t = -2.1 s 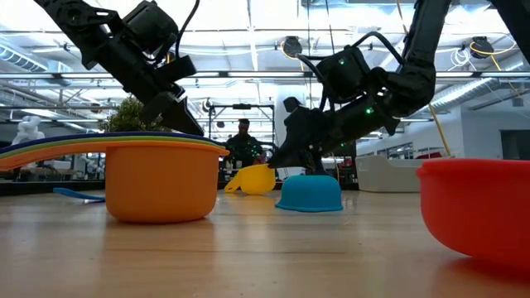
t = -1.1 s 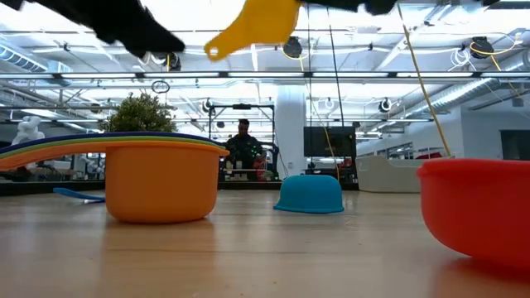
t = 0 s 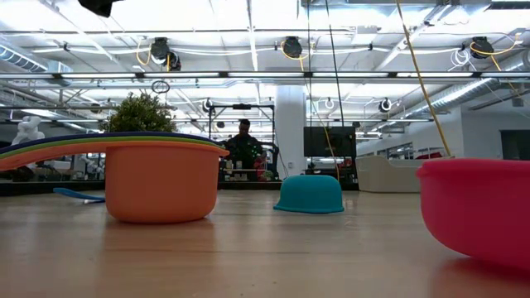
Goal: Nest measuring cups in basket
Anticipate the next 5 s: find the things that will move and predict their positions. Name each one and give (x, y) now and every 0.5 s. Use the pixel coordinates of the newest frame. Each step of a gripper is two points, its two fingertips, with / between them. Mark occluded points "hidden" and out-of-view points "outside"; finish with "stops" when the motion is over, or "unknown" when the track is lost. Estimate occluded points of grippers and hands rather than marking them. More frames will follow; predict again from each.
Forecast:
robot's right gripper: outside outside outside outside outside outside outside outside outside outside (312, 16)/(310, 22)

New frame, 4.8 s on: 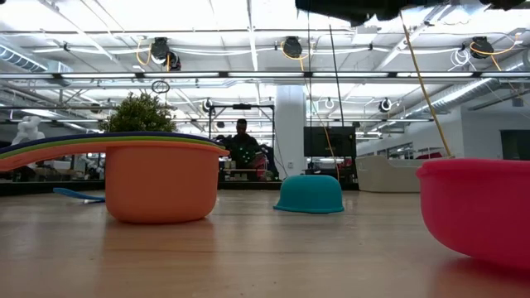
yellow measuring cup: hidden hidden hidden hidden hidden hidden (166, 57) (157, 86) (155, 100) (151, 109) (147, 123)
robot's left gripper: outside outside outside outside outside outside outside (98, 20)/(97, 22) (92, 45)/(87, 51) (98, 42)/(79, 62) (66, 80)/(26, 104)
robot's right gripper: (301, 1)/(299, 7) (326, 9)/(323, 18) outside outside outside outside stops

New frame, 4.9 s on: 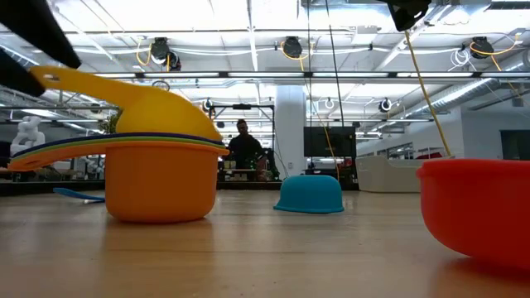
yellow measuring cup: (148, 116) (142, 151) (142, 151) (142, 151) (142, 151) (145, 149) stops
robot's left gripper: (77, 67)/(42, 93) (42, 92)/outside (51, 89)/(29, 92) (74, 160)/(37, 180) (77, 182)/(45, 209) (68, 182)/(49, 196) (72, 182)/(58, 194) (68, 182)/(43, 202) (67, 141)/(55, 140) stops
robot's right gripper: outside outside outside outside/(359, 7) stops

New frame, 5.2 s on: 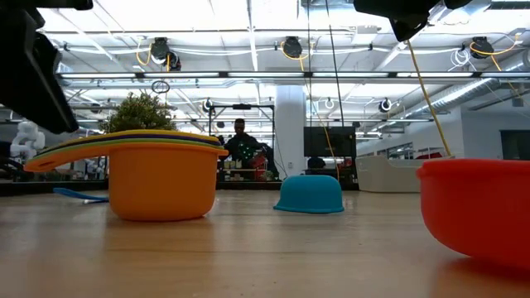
robot's left gripper: (78, 129)/(66, 131) (101, 136)/(76, 143) (90, 192)/(56, 213) (78, 196)/(49, 208) (77, 205)/(67, 210) (73, 206)/(54, 214) (36, 161)/(2, 154) (92, 113)/(86, 109) (99, 114)/(96, 111) (99, 114)/(96, 111) (103, 112)/(101, 109)
robot's right gripper: outside/(357, 3) outside/(357, 3) outside/(358, 3) outside/(358, 5) outside/(358, 5) outside/(354, 9) (315, 90)/(317, 97) (300, 158)/(306, 171) (296, 189)/(297, 202) (301, 194)/(300, 205) (305, 196)/(305, 196)

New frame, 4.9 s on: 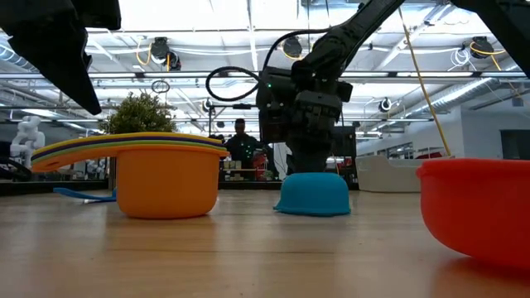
teal measuring cup: (313, 195) (306, 168) (286, 93) (261, 57) (245, 53) (237, 59) (231, 65) (228, 70) (228, 73) (212, 32) hidden
robot's left gripper: (99, 114)/(97, 111) (132, 97)/(132, 88) (147, 85)/(152, 71) (159, 57)/(160, 37) (165, 39)/(167, 25) (195, 17)/outside (245, 29)/(256, 17) (262, 69)/(271, 64) (265, 68)/(267, 67) outside outside
robot's right gripper: (305, 201)/(305, 202) (304, 128)/(304, 128) (308, 40)/(308, 40) (298, 15)/(298, 15) (294, 7)/(294, 7) (296, 20)/(296, 20) (273, 32)/(273, 32) (275, 29)/(275, 29) (275, 31)/(275, 31) outside outside

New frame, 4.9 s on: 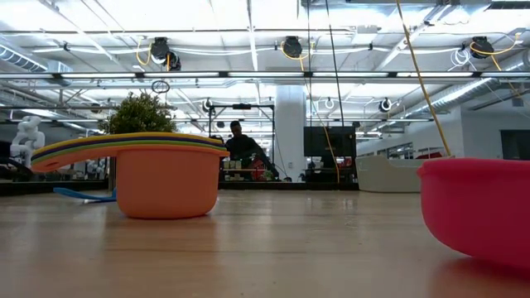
teal measuring cup: hidden hidden hidden hidden hidden (290, 0) (289, 56) (296, 80) (294, 78) stops
robot's left gripper: outside outside outside outside outside outside outside (225, 43)/(231, 41) (240, 43)/(248, 42) (248, 48)/(249, 47) (248, 48)/(248, 47)
robot's right gripper: outside outside outside outside outside (309, 36)/(310, 36) (328, 103)/(328, 103) (337, 115)/(337, 115) (335, 114)/(335, 114) stops

